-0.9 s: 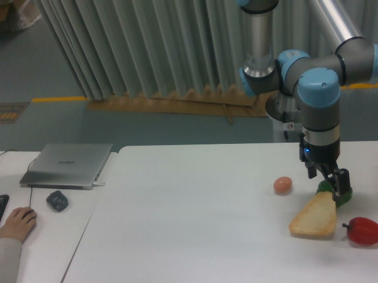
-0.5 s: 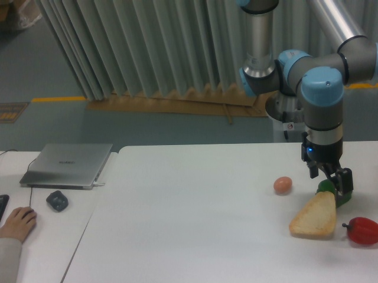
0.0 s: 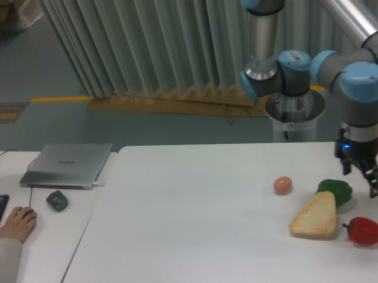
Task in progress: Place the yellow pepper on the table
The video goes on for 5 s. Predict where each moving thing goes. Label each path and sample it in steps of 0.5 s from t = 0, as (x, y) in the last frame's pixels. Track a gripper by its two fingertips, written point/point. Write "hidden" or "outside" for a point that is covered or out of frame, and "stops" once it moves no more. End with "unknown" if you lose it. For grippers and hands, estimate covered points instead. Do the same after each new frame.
yellow pepper: hidden hidden hidden hidden hidden hidden hidden hidden (376, 190) (376, 194) (376, 199)
gripper: (376, 195)/(349, 175) outside outside outside outside outside outside outside outside outside outside

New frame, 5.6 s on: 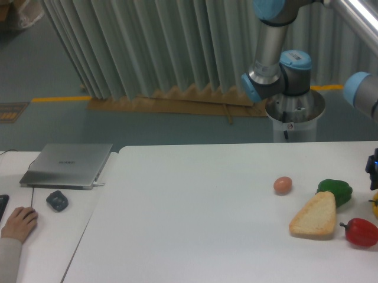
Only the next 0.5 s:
gripper: outside (373, 191)/(353, 167)

